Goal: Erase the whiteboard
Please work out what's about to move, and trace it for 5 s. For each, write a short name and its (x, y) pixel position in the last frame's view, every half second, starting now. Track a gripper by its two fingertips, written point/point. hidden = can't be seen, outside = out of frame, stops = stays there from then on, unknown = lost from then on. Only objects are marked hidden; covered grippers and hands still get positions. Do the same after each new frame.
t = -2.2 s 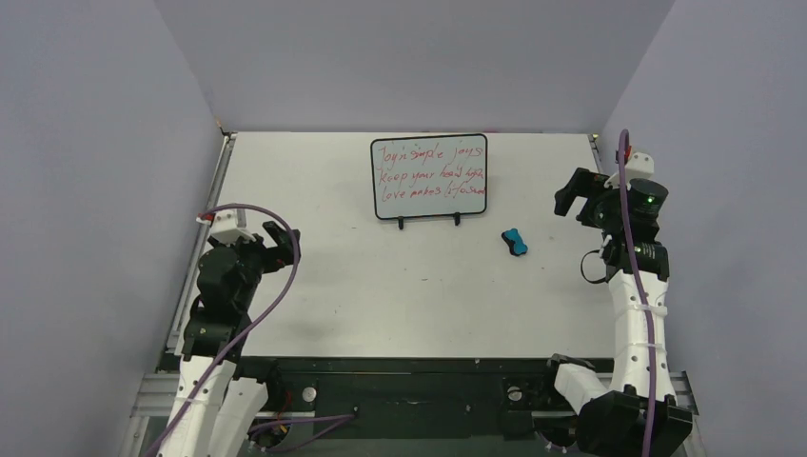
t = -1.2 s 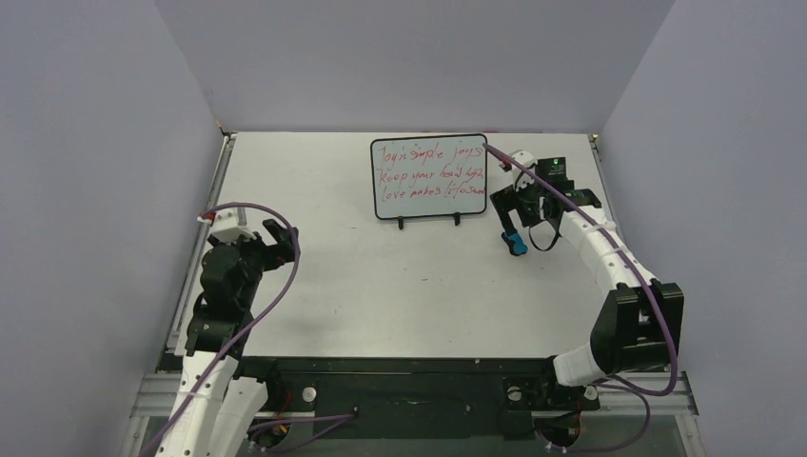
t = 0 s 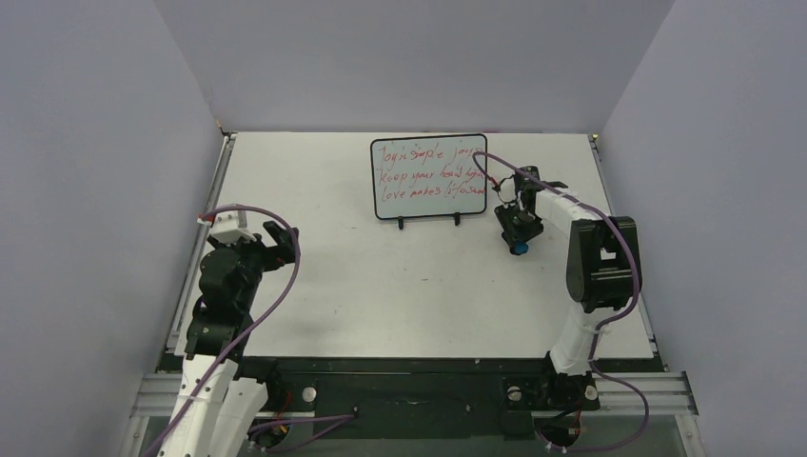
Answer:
black-framed whiteboard: (429, 177) (429, 177) (429, 177) (429, 177) (430, 175) (429, 161) (437, 141) (458, 173) (471, 256) (463, 264) (460, 264)
blue eraser: (514, 241) (510, 234) (505, 227) (503, 228) (502, 229) (503, 230) (510, 229) (508, 237) (485, 264) (464, 258) (439, 259)
robot's left gripper: (262, 236)/(295, 229) (283, 232)/(312, 226) (350, 208)/(361, 201) (372, 192)/(378, 189) (389, 183)/(389, 182) (390, 170)/(390, 170) (400, 139)/(400, 139) (419, 190)/(419, 190) (433, 266)/(433, 266) (428, 279)/(428, 279) (425, 276)/(425, 276)
robot's right gripper: (512, 246)/(520, 243) (506, 244)/(510, 242) (503, 229)/(506, 227) (501, 231)/(505, 229) (501, 235)/(504, 233) (500, 236)/(504, 234) (506, 233)/(510, 231) (512, 242)/(515, 237) (489, 270)/(490, 264) (473, 263)/(474, 257) (444, 268)/(445, 262)

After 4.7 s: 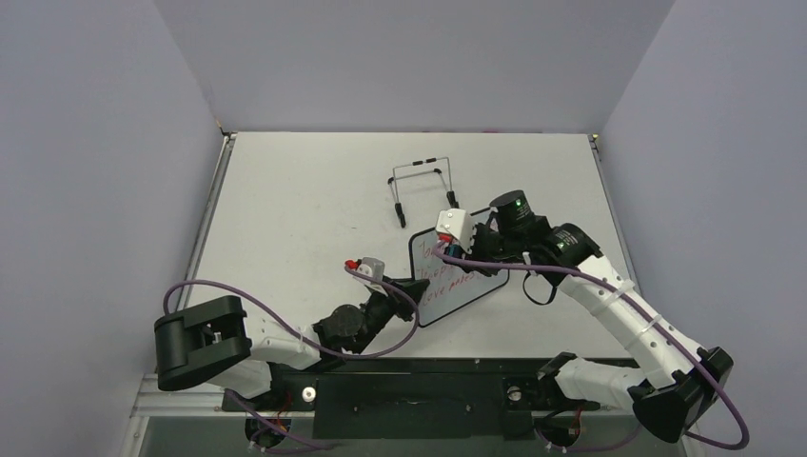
blue eraser: (456, 255) (428, 261) (429, 251) (432, 266) (434, 268) (433, 270) (430, 272) (428, 275) (428, 276) (430, 274) (437, 275)
robot's right gripper: (462, 264)/(463, 258) (434, 268)/(436, 262) (426, 259)/(427, 253) (431, 278)/(431, 272) (431, 265)/(433, 259) (439, 270)/(439, 264) (432, 271)/(432, 265) (434, 271)/(434, 265) (438, 260)/(439, 254) (436, 276)/(436, 270) (438, 266)/(439, 261)

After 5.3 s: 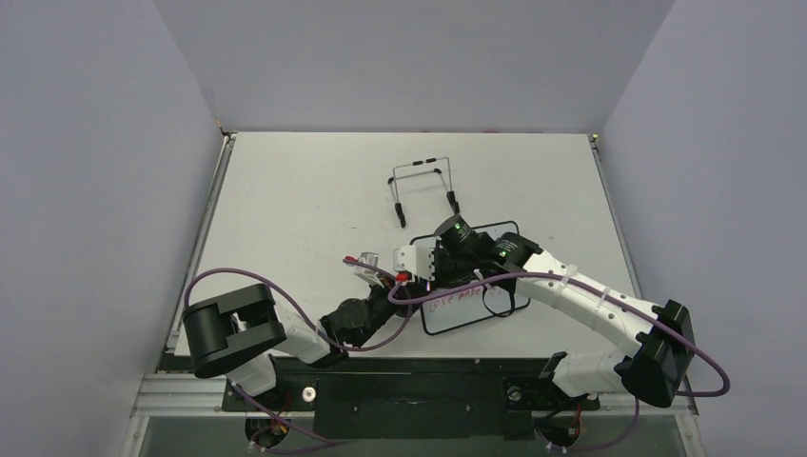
blue eraser: (441, 275) (437, 264) (437, 265) (435, 263) (437, 262) (436, 265) (442, 257) (445, 250) (449, 250) (454, 261) (456, 269)
robot's right gripper: (440, 281)/(440, 275) (433, 259)/(435, 254) (437, 281)/(436, 275) (437, 266)/(438, 260) (442, 260)/(444, 255) (438, 274)/(439, 268) (442, 258)/(444, 253) (439, 259)/(441, 254) (447, 261)/(448, 256) (450, 279)/(451, 274) (455, 272)/(456, 266)

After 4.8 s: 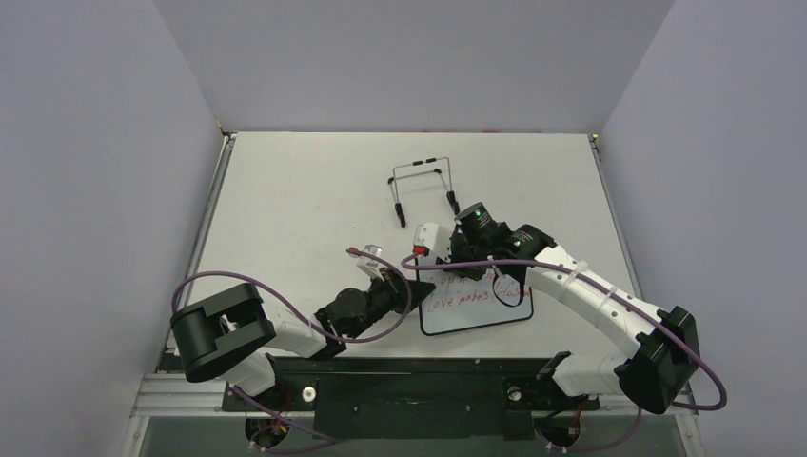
blue eraser: (458, 266) (454, 272) (453, 268) (457, 259) (459, 245) (446, 252) (454, 246) (457, 261) (450, 268) stops
robot's right gripper: (457, 270)/(459, 264) (453, 277)/(454, 271) (448, 278)/(449, 272) (451, 271)/(452, 265) (460, 249)/(463, 244) (447, 260)/(449, 255) (453, 252)/(455, 248) (463, 259)/(466, 254) (457, 269)/(458, 263) (455, 275)/(457, 270) (449, 269)/(450, 263)

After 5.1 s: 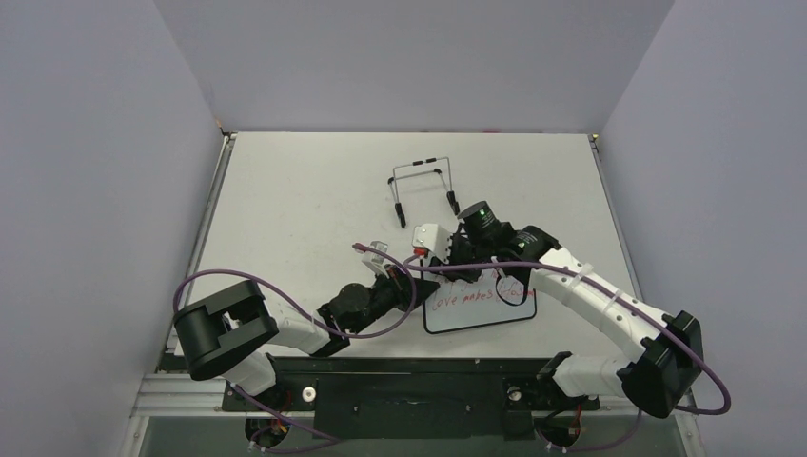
blue eraser: (451, 268) (454, 254) (464, 255) (453, 260) (453, 255) (461, 254) stops
robot's right gripper: (449, 273)/(450, 267) (451, 259)/(453, 254) (463, 262)/(465, 257) (466, 266)/(468, 261) (452, 271)/(454, 266) (455, 261)/(457, 256) (465, 257)/(467, 252) (464, 262)/(466, 257) (458, 267)/(459, 262) (460, 262)/(462, 257) (467, 267)/(469, 262)

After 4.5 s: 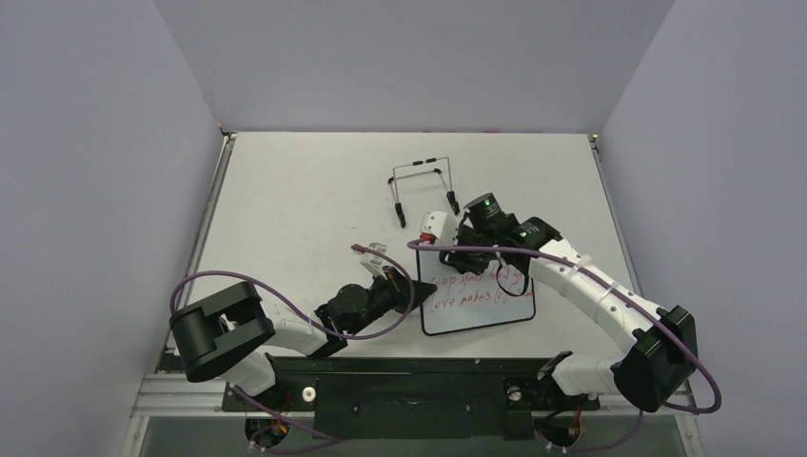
blue eraser: (456, 260) (463, 260) (469, 260) (465, 258) (464, 253) (474, 252) (471, 253) (470, 254) (474, 256) (470, 260) (468, 255)
robot's right gripper: (458, 265)/(460, 260) (466, 265)/(468, 260) (471, 265)/(473, 261) (468, 263)/(470, 258) (468, 260)/(470, 255) (475, 259)/(478, 254) (473, 269)/(475, 264) (467, 267)/(469, 262) (474, 252)/(477, 247) (476, 265)/(478, 261) (471, 259)/(473, 254)

